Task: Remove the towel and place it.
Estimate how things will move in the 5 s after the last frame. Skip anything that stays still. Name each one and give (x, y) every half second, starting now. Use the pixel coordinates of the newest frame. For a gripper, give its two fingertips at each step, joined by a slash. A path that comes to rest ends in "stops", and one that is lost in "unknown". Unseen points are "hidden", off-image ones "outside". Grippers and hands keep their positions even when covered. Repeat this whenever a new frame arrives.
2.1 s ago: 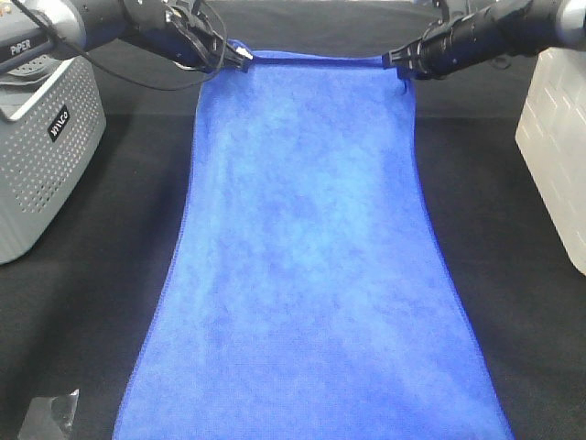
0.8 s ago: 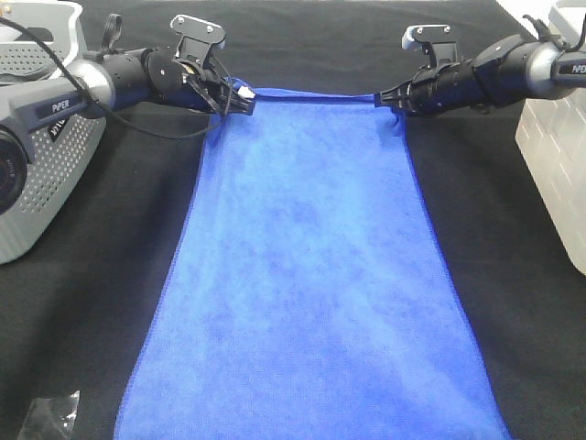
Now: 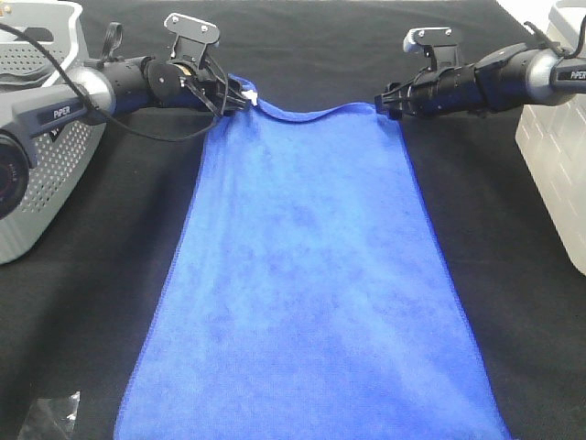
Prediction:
left gripper: (248, 105)/(251, 97) (250, 81)/(251, 74) (248, 79)/(249, 71) (246, 78)/(246, 71) (245, 77)/(245, 69) (245, 75)/(245, 68) (245, 65)/(245, 58) (243, 48)/(243, 41) (243, 52)/(243, 44) stops
right gripper: (377, 110)/(375, 99) (366, 101)/(366, 90) (338, 105)/(338, 96) (310, 111)/(309, 102) (284, 118)/(283, 109) (281, 128)/(279, 118) (278, 135)/(277, 126) (278, 134)/(277, 125) (276, 127)/(275, 118) (271, 110)/(269, 101) (249, 104)/(247, 96)

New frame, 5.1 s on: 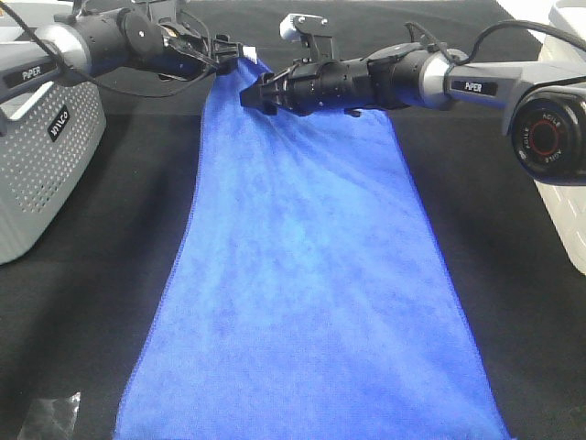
left gripper: (243, 54)/(243, 47) (243, 48)/(242, 40) (243, 43)/(241, 34) (243, 36)/(241, 27) (240, 25)/(237, 16) (238, 41)/(235, 33) (241, 67)/(239, 59) (246, 94)/(245, 87) (259, 123)/(259, 116) (256, 122)/(256, 115) (249, 118)/(249, 111)
right gripper: (243, 103)/(241, 94) (244, 114)/(242, 106) (245, 125)/(243, 117) (245, 136)/(244, 128) (257, 132)/(256, 123) (318, 133)/(342, 125) (360, 118)/(395, 110) (384, 93)/(420, 85) (394, 92)/(429, 83) (394, 98)/(431, 90) (395, 101)/(431, 93)

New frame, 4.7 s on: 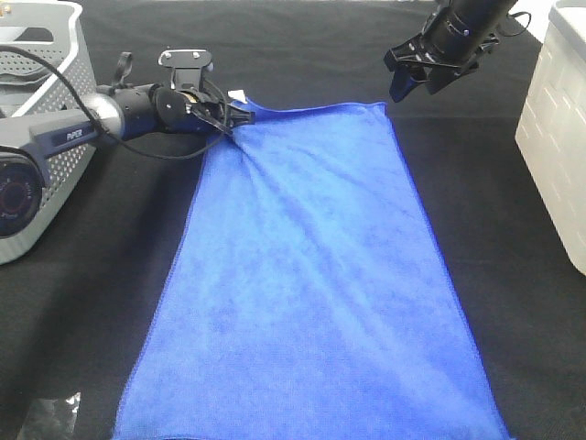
left gripper: (255, 121)/(255, 115) (245, 113)/(245, 106) (240, 70)/(229, 62) (214, 24)/(154, 20) outside outside outside outside outside outside outside
right gripper: (395, 101)/(431, 93) (395, 101)/(431, 93) (399, 101)/(438, 94) (410, 49)/(472, 47) outside outside outside outside outside outside outside

